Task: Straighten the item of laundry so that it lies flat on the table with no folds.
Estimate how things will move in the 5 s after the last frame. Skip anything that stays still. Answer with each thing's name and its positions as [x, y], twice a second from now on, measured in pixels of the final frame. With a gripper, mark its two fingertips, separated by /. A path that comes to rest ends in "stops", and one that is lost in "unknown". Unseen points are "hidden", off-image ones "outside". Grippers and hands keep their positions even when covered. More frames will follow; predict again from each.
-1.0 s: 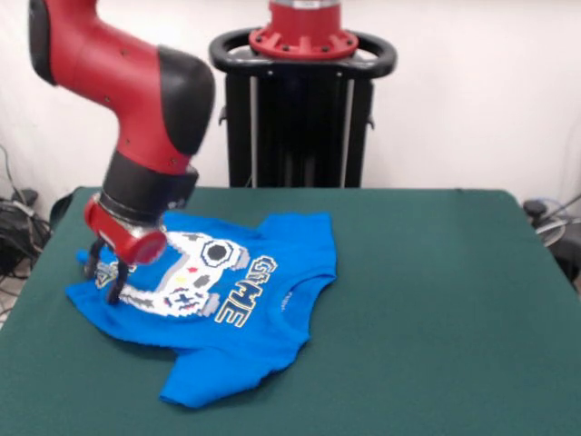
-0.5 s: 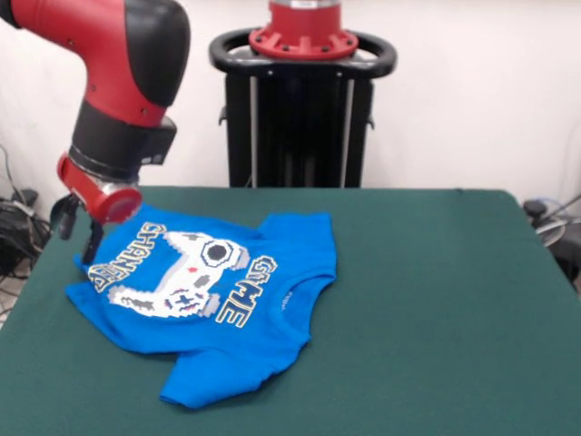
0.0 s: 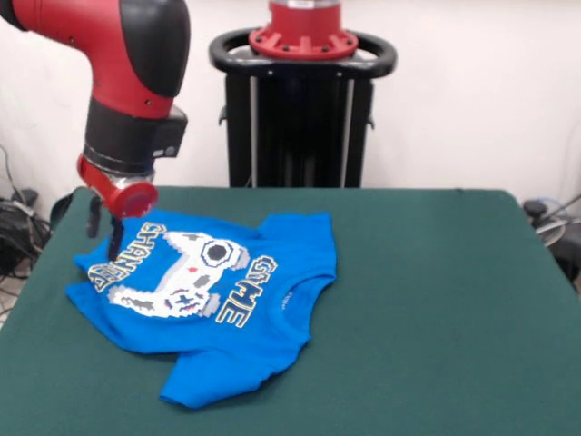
blue printed T-shirt: [215, 293] [215, 293] [215, 293] [215, 293] [215, 293] [215, 293] [215, 293] [216, 293] [219, 294] [228, 295] [238, 297]
gripper: [111, 255]/[96, 239] [171, 247]/[159, 232] [220, 243]/[204, 229] [266, 263]/[246, 252] [243, 272]/[225, 258] [216, 265]/[200, 250] [213, 268]/[198, 255] [214, 268]/[200, 256] [218, 270]/[205, 256] [252, 277]/[239, 262] [277, 282]/[262, 267]

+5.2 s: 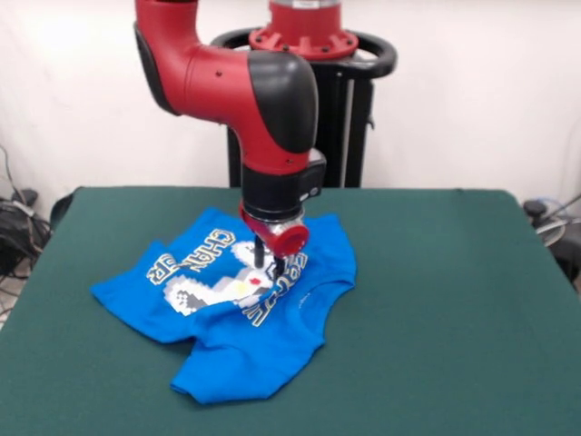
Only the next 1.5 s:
blue printed T-shirt: [241, 298] [249, 295] [258, 292] [259, 292]
gripper: [277, 281]/[263, 267] [292, 277]/[277, 262] [275, 242]/[259, 227] [190, 212]/[179, 197]

